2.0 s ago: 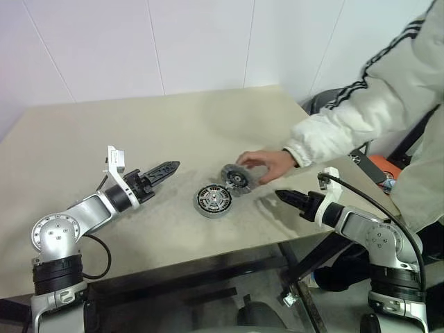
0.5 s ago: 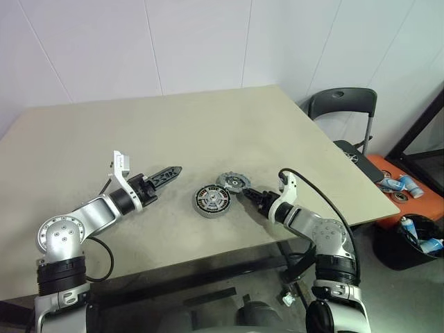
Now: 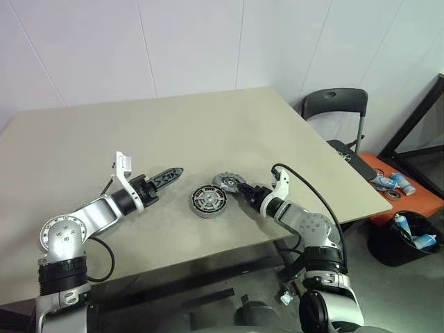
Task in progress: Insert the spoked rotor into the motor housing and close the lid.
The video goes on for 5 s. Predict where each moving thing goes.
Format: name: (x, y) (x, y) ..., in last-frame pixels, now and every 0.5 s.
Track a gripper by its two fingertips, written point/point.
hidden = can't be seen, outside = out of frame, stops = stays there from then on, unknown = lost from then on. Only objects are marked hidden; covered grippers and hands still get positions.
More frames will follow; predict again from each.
grey round motor lid: (230, 182) (232, 175) (216, 180) (219, 185) (210, 203) (209, 203) (209, 203) (209, 203) (208, 203) (212, 200) (216, 200)
motor housing with spoked rotor: (209, 201) (215, 192) (208, 209) (211, 209) (211, 208) (210, 208) (210, 208) (210, 208) (210, 207) (212, 207) (215, 206)
right gripper: (237, 185)/(239, 190) (238, 180)/(240, 185) (225, 189)/(227, 192) (229, 191)/(230, 194) (228, 214)/(233, 202) (228, 195)/(235, 182) (204, 211)/(217, 191) (202, 209)/(213, 190) (199, 208)/(210, 189) (203, 205)/(214, 189) (207, 205)/(219, 187)

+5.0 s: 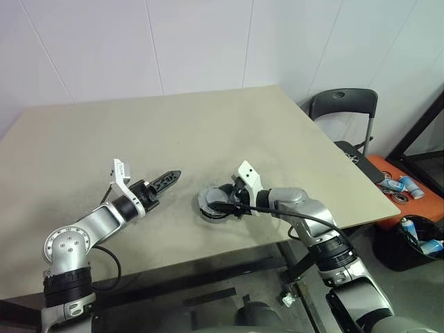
grey round motor lid: (216, 200) (216, 204) (214, 201) (215, 200) (217, 199) (219, 200) (221, 203) (223, 204) (228, 205) (228, 203) (231, 204)
motor housing with spoked rotor: (215, 206) (215, 206) (214, 205) (215, 205) (217, 206) (219, 206) (220, 206) (223, 207) (227, 208) stops
right gripper: (207, 205)/(219, 187) (207, 209)/(219, 191) (205, 205)/(217, 189) (206, 204)/(219, 188) (208, 203)/(220, 187) (210, 203)/(222, 187) (212, 208)/(223, 190) (215, 209)/(225, 191) (220, 210)/(229, 192) (220, 209)/(228, 190) (224, 208)/(231, 190)

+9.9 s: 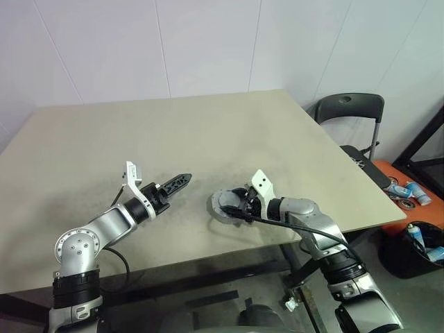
left gripper: (191, 174)/(188, 180) (207, 171)/(203, 176) (234, 176)/(230, 181) (229, 193)/(225, 197) (229, 199)/(225, 203) (230, 203)/(225, 206) (231, 204)/(226, 207) (229, 202)/(225, 207) (229, 202)/(224, 206) (228, 201)/(224, 206) (225, 198)/(221, 205)
right gripper: (221, 207)/(231, 190) (220, 209)/(230, 191) (221, 210)/(231, 191) (223, 210)/(232, 192) (223, 211)/(233, 193) (226, 211)/(236, 193) (231, 211)/(243, 194) (243, 202)/(257, 191) (243, 204)/(256, 201) (243, 205)/(255, 212) (231, 206)/(242, 216)

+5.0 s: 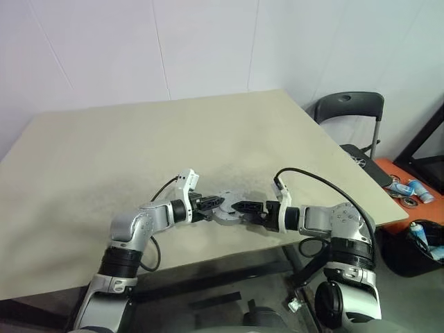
grey round motor lid: (230, 205) (224, 201) (222, 203) (216, 204) (212, 203) (208, 186) (204, 169) (201, 154) (196, 154) stops
motor housing with spoked rotor: (230, 209) (224, 205) (222, 206) (216, 207) (212, 206) (208, 190) (205, 173) (202, 159) (197, 158) stops
left gripper: (225, 198)/(221, 205) (221, 198)/(216, 203) (221, 195)/(217, 200) (219, 194)/(214, 200) (215, 191)/(210, 198) (198, 181)/(194, 188) (181, 170)/(178, 178) (167, 157)/(166, 166) (177, 156)/(177, 169) (191, 152)/(189, 173) (196, 151)/(192, 173)
right gripper: (231, 206)/(242, 216) (227, 190)/(239, 206) (225, 195)/(237, 209) (226, 200)/(233, 210) (223, 198)/(230, 207) (221, 182)/(227, 193) (218, 167)/(224, 178) (216, 153)/(221, 166) (212, 152)/(217, 165) stops

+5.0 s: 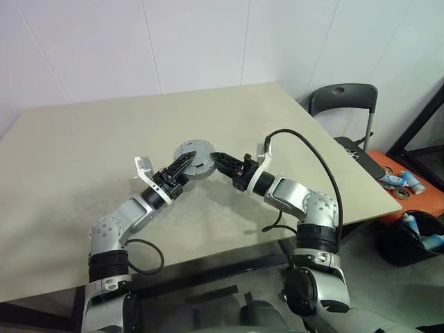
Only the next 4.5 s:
grey round motor lid: (195, 157) (197, 152) (202, 152) (182, 158) (134, 172) (99, 180) (91, 186) (93, 185) hidden (96, 185)
motor housing with spoked rotor: (196, 161) (197, 156) (202, 156) (183, 162) (135, 175) (101, 184) (92, 189) (94, 189) hidden (97, 189)
left gripper: (196, 151)/(192, 173) (196, 145)/(192, 168) (203, 145)/(198, 167) (182, 151)/(179, 172) (134, 165)/(134, 182) (101, 173)/(103, 189) (83, 177)/(85, 189) (70, 171)/(68, 178) (165, 180)/(158, 183) (185, 198)/(171, 189)
right gripper: (210, 154)/(216, 168) (212, 149)/(217, 163) (208, 148)/(217, 167) (204, 149)/(213, 168) (204, 150)/(210, 164) (205, 151)/(209, 162) (206, 154)/(210, 164) (208, 157)/(212, 166) (229, 171)/(235, 174) (234, 180)/(246, 175)

